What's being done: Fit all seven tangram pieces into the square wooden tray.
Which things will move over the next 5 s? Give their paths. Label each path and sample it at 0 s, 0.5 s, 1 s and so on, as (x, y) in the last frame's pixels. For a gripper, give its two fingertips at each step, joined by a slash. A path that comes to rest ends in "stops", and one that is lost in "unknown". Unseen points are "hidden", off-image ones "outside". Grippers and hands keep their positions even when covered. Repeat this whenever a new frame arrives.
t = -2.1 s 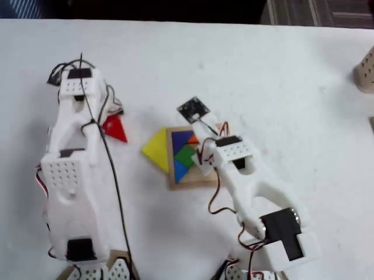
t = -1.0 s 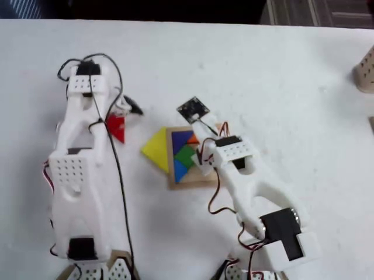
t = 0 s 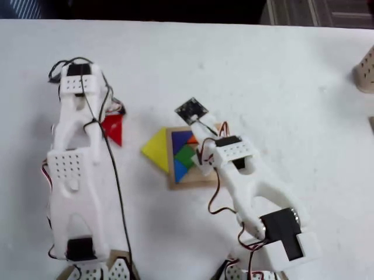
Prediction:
red triangle tangram piece: (112, 125) (108, 127) (107, 130) (107, 131) (107, 131) (107, 131) (107, 129) (105, 130) (103, 131) (103, 130) (102, 127)
left gripper: (97, 118)/(122, 113) (96, 118)/(121, 117) (95, 121)/(123, 125) (95, 122)/(124, 127) (95, 122)/(125, 128) (95, 122)/(118, 128) (92, 119)/(110, 124) (89, 117)/(114, 119) (88, 125)/(122, 128) (88, 127)/(123, 131) (88, 125)/(115, 127)

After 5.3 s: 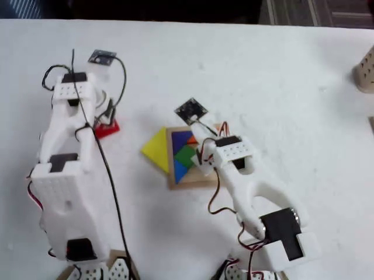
red triangle tangram piece: (102, 125) (103, 125) (103, 125) (101, 123) (95, 124) (93, 125) (93, 127) (93, 133) (93, 139) (92, 151) (91, 154)
left gripper: (88, 124)/(110, 125) (88, 124)/(125, 133) (89, 121)/(124, 131) (92, 120)/(111, 131) (88, 119)/(106, 129) (84, 119)/(102, 123) (81, 119)/(107, 113) (82, 122)/(102, 117) (83, 125)/(97, 122) (81, 137)/(96, 135) (79, 144)/(118, 140)

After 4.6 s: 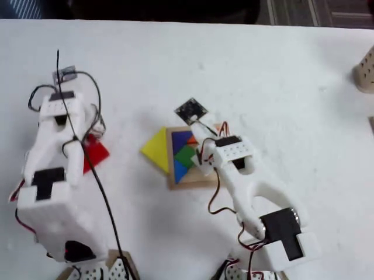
red triangle tangram piece: (91, 154) (91, 155) (90, 155) (88, 156) (87, 156) (85, 156) (91, 157) (82, 164) (75, 169) hidden (75, 169)
left gripper: (80, 140)/(96, 138) (78, 145)/(123, 141) (76, 146)/(120, 145) (76, 147)/(119, 148) (75, 147)/(118, 151) (75, 148)/(117, 154) (75, 148)/(116, 155) (66, 148)/(96, 149) (59, 155)/(83, 150) (63, 182)/(96, 179) (62, 189)/(96, 183)

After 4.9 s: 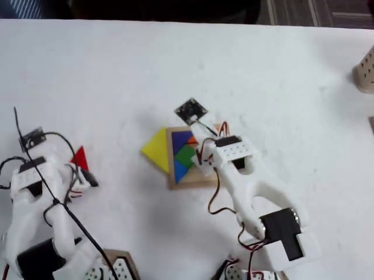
red triangle tangram piece: (75, 169) (72, 168) (60, 160) (56, 159) (56, 159) (56, 159) (61, 156) (77, 140) (85, 138) stops
left gripper: (63, 191)/(98, 185) (58, 180)/(90, 172) (44, 170)/(74, 164) (33, 167)/(54, 160) (28, 159)/(36, 154) (33, 159)/(45, 154) (38, 155)/(49, 149) (57, 133)/(69, 126) (69, 128)/(88, 120) (65, 129)/(101, 116) (66, 131)/(103, 122)

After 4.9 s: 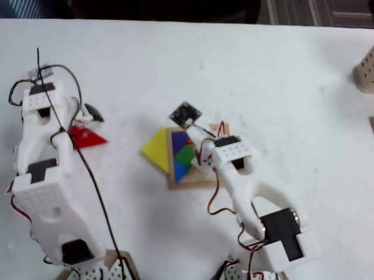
red triangle tangram piece: (84, 138) (84, 138) (85, 142) (84, 147) (84, 150) (85, 154) hidden hidden (64, 135) stops
left gripper: (65, 131)/(103, 121) (66, 132)/(99, 128) (68, 134)/(97, 134) (70, 135)/(97, 138) (72, 137)/(102, 147) (73, 139)/(106, 155) (70, 136)/(93, 149) (66, 132)/(80, 143) (55, 132)/(83, 133) (48, 135)/(88, 135) (49, 133)/(88, 138)

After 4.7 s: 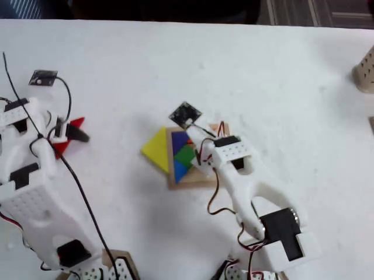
red triangle tangram piece: (64, 135) (64, 135) (64, 135) (56, 151) (58, 179) (58, 179) (58, 179) (60, 177) (64, 177) (64, 177) (65, 189)
left gripper: (49, 136)/(88, 140) (49, 132)/(88, 137) (49, 127)/(87, 134) (51, 130)/(68, 138) (36, 134)/(53, 136) (35, 160)/(61, 157) (41, 182)/(79, 175) (40, 179)/(72, 173) (44, 177)/(79, 174) (45, 176)/(79, 174) (51, 177)/(75, 176)

